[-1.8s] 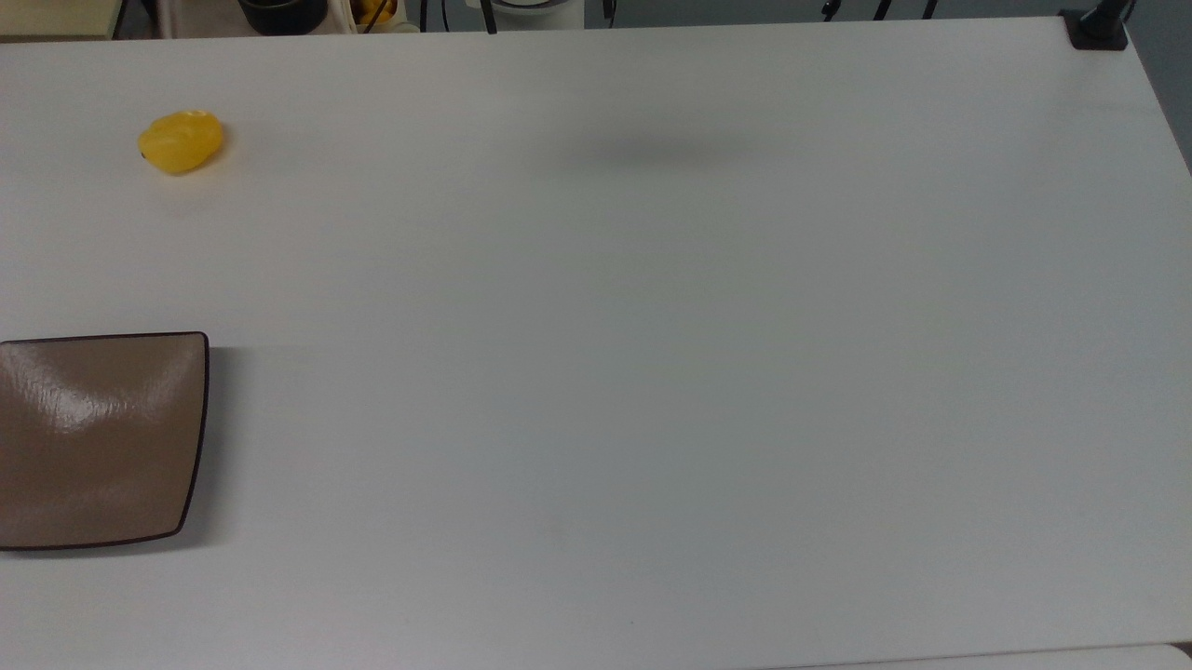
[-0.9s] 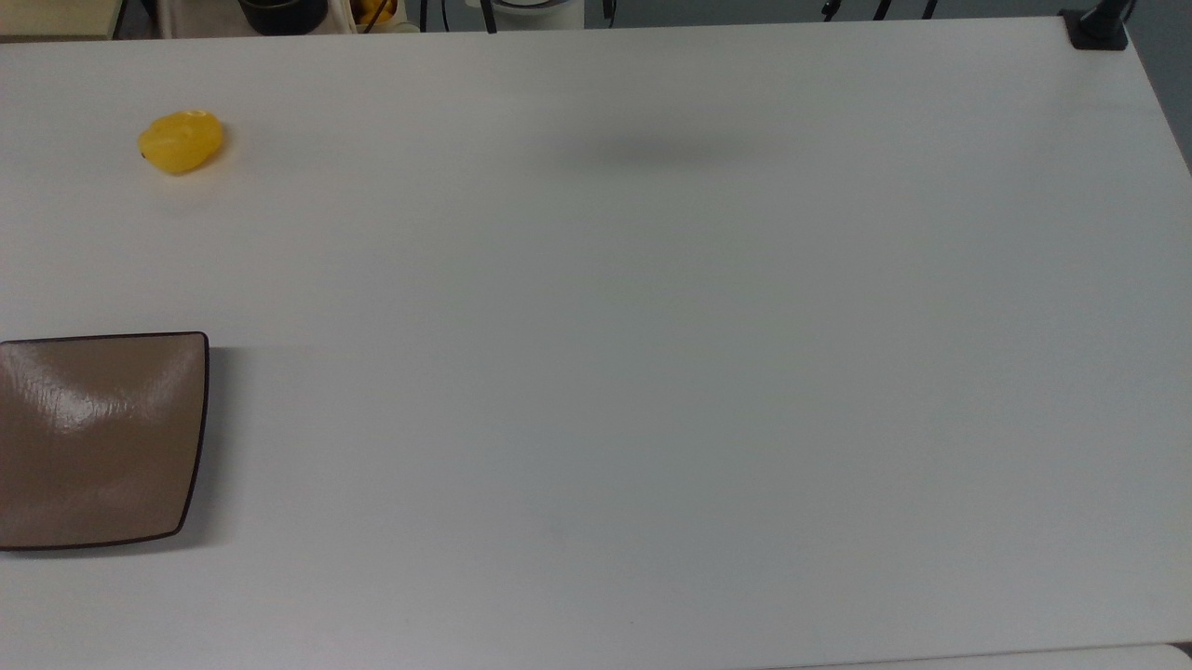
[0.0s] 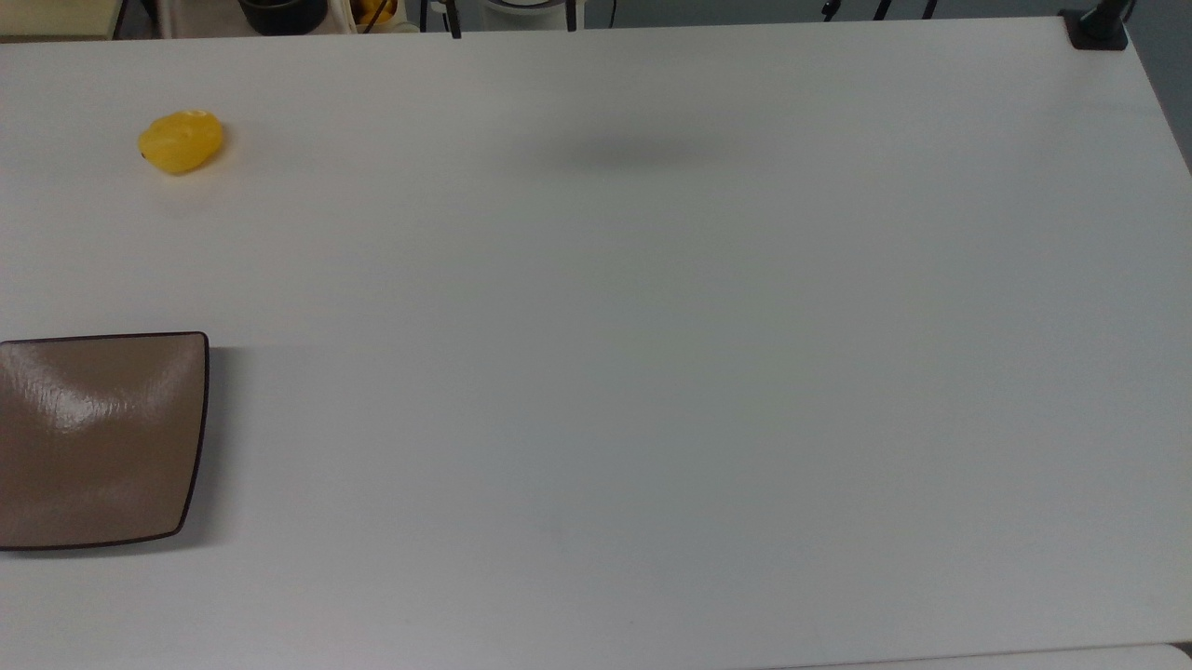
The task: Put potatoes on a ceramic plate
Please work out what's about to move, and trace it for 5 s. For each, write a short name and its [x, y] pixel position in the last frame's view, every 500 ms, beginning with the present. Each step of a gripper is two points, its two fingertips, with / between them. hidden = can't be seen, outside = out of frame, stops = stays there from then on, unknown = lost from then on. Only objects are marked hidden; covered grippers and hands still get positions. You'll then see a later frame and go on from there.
gripper: [457, 34]/[561, 28] [372, 24]/[476, 27] [269, 9]/[374, 12] outside/[241, 7] [115, 12]/[205, 29] [125, 43]/[204, 67] [139, 89]/[207, 120] [145, 108]/[209, 140] [152, 130]/[214, 162] [158, 135]/[217, 166] [166, 143]/[206, 164]

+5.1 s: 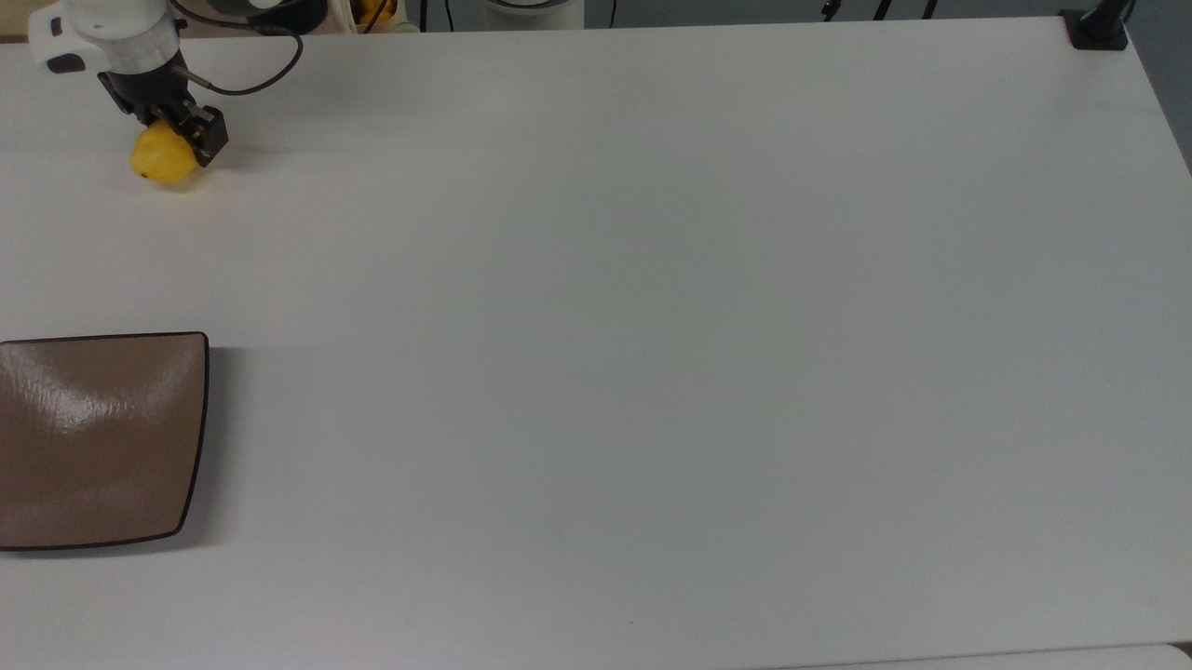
yellow potato: [171, 149] [158, 135] [181, 125] [191, 146] [156, 234] [110, 325] [88, 385] [85, 414] [82, 428] [84, 436] [84, 437]
gripper: [164, 142]/[204, 162] [150, 125]/[196, 145] [168, 103]/[224, 116] [187, 146]/[249, 152] [140, 239]/[204, 247] [88, 330]/[152, 341] [65, 393]/[127, 407] [63, 421]/[123, 436] [44, 414]/[135, 437] [5, 403]/[105, 430] outside/[98, 345]

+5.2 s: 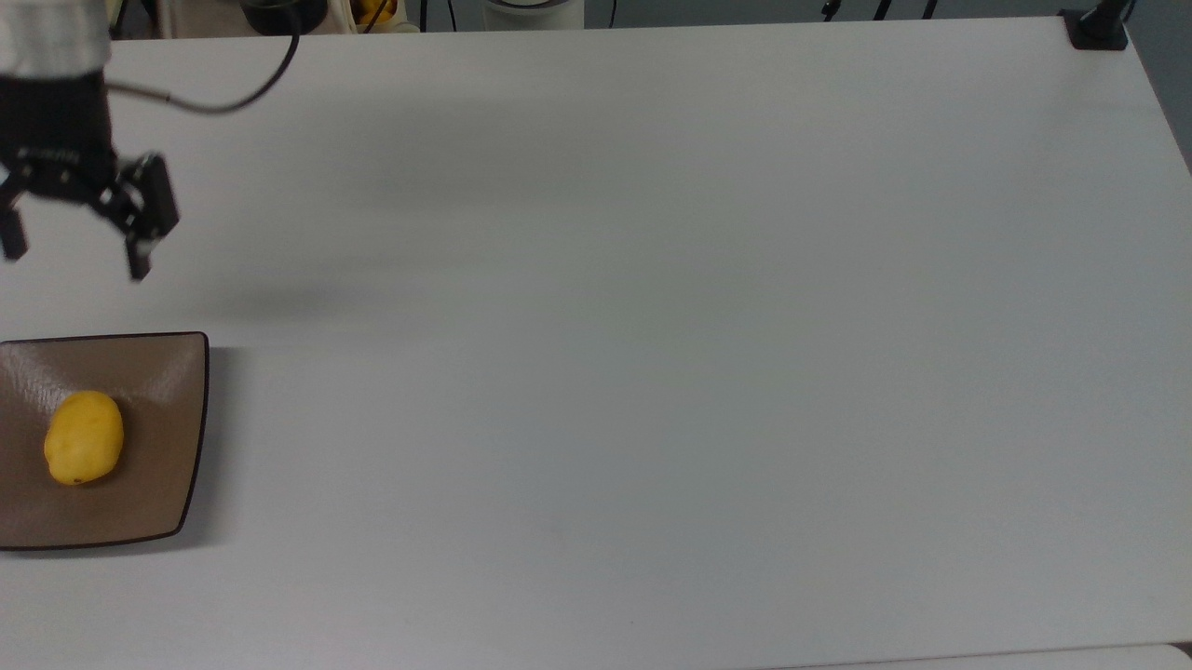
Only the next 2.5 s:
gripper: [21, 254]/[135, 274] [201, 42]/[307, 58] outside outside [504, 23]/[607, 8] [474, 42]/[578, 28]

